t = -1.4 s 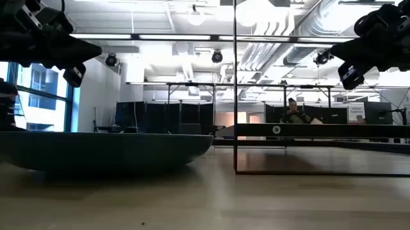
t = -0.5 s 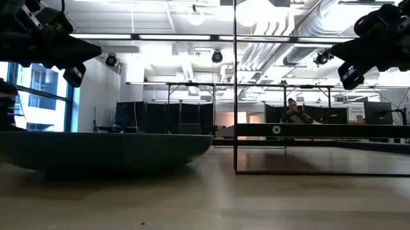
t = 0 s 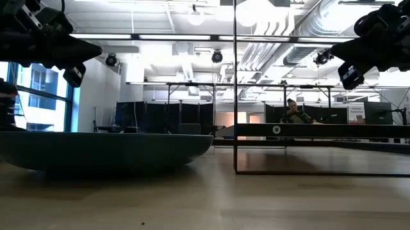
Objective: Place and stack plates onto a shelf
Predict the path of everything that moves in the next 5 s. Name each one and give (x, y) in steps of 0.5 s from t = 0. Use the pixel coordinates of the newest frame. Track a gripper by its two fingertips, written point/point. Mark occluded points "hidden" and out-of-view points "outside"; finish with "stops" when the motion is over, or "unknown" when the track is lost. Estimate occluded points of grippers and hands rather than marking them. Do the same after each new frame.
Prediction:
robot's left gripper: (101, 52)/(101, 52) (101, 52)/(101, 52) (101, 52)/(101, 52) (101, 52)/(101, 52) (101, 52)/(101, 52) (101, 52)/(101, 52) (101, 52)/(101, 52) (103, 44)/(103, 44) (131, 15)/(131, 15) (150, 10)/(150, 10) (135, 60)/(139, 55)
robot's right gripper: (328, 53)/(328, 53) (328, 53)/(328, 53) (328, 53)/(328, 53) (328, 53)/(328, 53) (326, 49)/(326, 49) outside (278, 4)/(278, 4) (273, 11)/(273, 11) (276, 17)/(276, 17) (274, 14)/(274, 14) (287, 17)/(287, 17)

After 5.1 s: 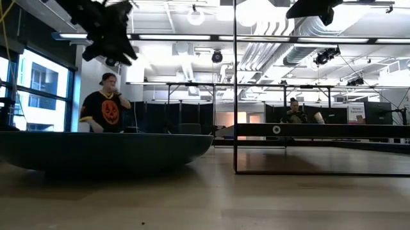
pale green plate: hidden hidden hidden hidden hidden (116, 107) (159, 94) (202, 82) (239, 88) (259, 109) (264, 119)
robot's left gripper: (131, 68)/(137, 62) (113, 114)/(122, 114) (105, 140)/(114, 142) (109, 147)/(113, 148) (111, 131)/(111, 131) (124, 87)/(124, 87) (129, 46)/(129, 46) (179, 51)/(179, 51) (241, 85)/(241, 85) (256, 116)/(256, 116) (274, 112)/(274, 112)
robot's right gripper: (287, 17)/(287, 17) (278, 37)/(278, 37) (277, 37)/(277, 37) (278, 38)/(278, 38) (278, 39)/(278, 39) (278, 38)/(278, 38) (276, 31)/(276, 31) (280, 1)/(280, 1) outside outside outside

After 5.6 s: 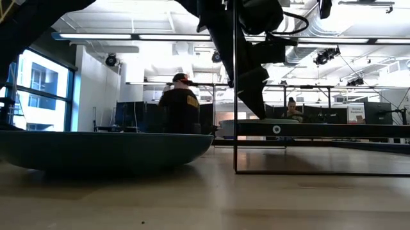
robot's left gripper: (261, 114)/(263, 117) (251, 58)/(256, 52) (205, 12)/outside outside outside (132, 43)/(135, 34) (72, 102)/(79, 96) (68, 131)/(73, 130) (64, 149)/(68, 151) (69, 135)/(69, 135) (103, 78)/(103, 78)
robot's right gripper: outside outside outside outside outside outside outside outside outside stops

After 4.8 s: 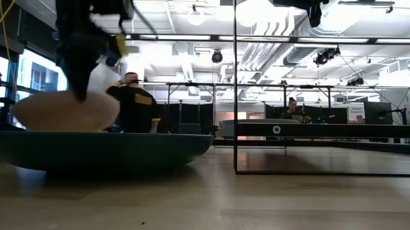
pink plate: (66, 112) (104, 80) (179, 65) (253, 49) (270, 70) (287, 91) (288, 108) stops
robot's left gripper: (87, 97)/(87, 97) (118, 63)/(118, 63) (184, 49)/(184, 49) (241, 34)/(241, 34) (264, 47)/(264, 47) (263, 67)/(262, 67) (275, 66)/(272, 65) (242, 13)/(243, 3) (202, 10)/outside (178, 29)/(181, 18) (139, 100)/(147, 97)
robot's right gripper: (274, 1)/(274, 1) (275, 3)/(275, 3) (275, 3)/(275, 3) outside outside outside outside outside outside outside (285, 3)/(285, 3)

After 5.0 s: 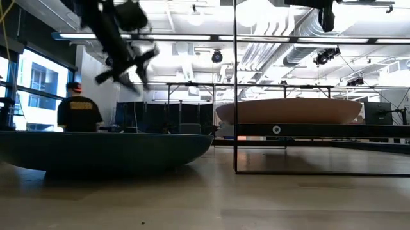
beige plate: hidden hidden hidden (160, 122) (167, 85) (213, 68) (249, 80) (261, 95) (263, 98) hidden hidden
dark green plate: (99, 153) (99, 153) (96, 155) (80, 161) stops
robot's left gripper: (139, 100)/(147, 97) (130, 135)/(139, 133) (132, 146)/(133, 145) (133, 118)/(133, 118) (141, 91)/(141, 91) (181, 93)/(181, 93) (222, 97)/(222, 97) (225, 109)/(225, 109) (228, 106)/(229, 105) (226, 115)/(227, 114) (228, 112)/(230, 111)
robot's right gripper: (285, 3)/(285, 3) (281, 8)/(281, 8) (282, 11)/(282, 11) (284, 15)/(284, 15) (284, 16)/(284, 16) (284, 16)/(284, 16) (284, 18)/(284, 18) stops

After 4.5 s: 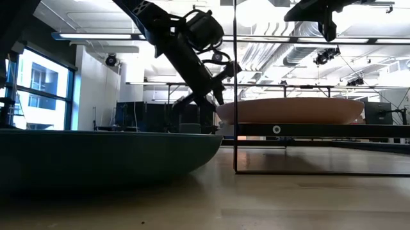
robot's left gripper: (226, 115)/(227, 114) (228, 112)/(230, 111) (229, 112)/(230, 112) (228, 114)/(231, 112) (229, 94)/(236, 88) (223, 17)/(228, 6) (193, 1)/outside stops
robot's right gripper: (284, 19)/(284, 19) (284, 19)/(284, 19) (282, 23)/(282, 23) (279, 30)/(279, 30) (281, 26)/(281, 26) (300, 53)/(300, 53) (313, 108)/(313, 108) (301, 107)/(301, 107) (296, 114)/(296, 114) (293, 111)/(293, 111) (292, 109)/(292, 109)

